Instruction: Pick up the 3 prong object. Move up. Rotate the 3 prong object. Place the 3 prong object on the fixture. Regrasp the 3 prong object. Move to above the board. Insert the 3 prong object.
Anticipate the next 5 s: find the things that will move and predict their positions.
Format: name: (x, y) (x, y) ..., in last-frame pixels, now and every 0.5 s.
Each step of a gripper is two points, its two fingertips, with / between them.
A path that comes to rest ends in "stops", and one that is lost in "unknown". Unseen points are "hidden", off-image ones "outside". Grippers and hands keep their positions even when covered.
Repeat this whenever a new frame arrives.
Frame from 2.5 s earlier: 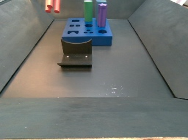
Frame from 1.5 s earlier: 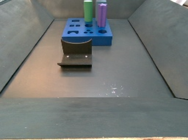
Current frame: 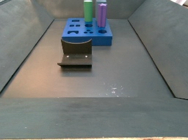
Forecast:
red three-prong object: hidden hidden hidden hidden hidden hidden (96, 0) (93, 1) (91, 7) (90, 13) (90, 17)
gripper: outside outside outside outside outside outside outside outside outside/(90, 2) (88, 6)/(89, 9) (87, 11)/(89, 15)

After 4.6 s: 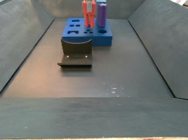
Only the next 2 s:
red three-prong object: (89, 14) (90, 18) (89, 19) (88, 21) (89, 23)
gripper: (87, 8)/(89, 11) (87, 11)/(89, 15) (86, 14)/(88, 18) (84, 15)/(88, 19) (85, 19)/(89, 23)

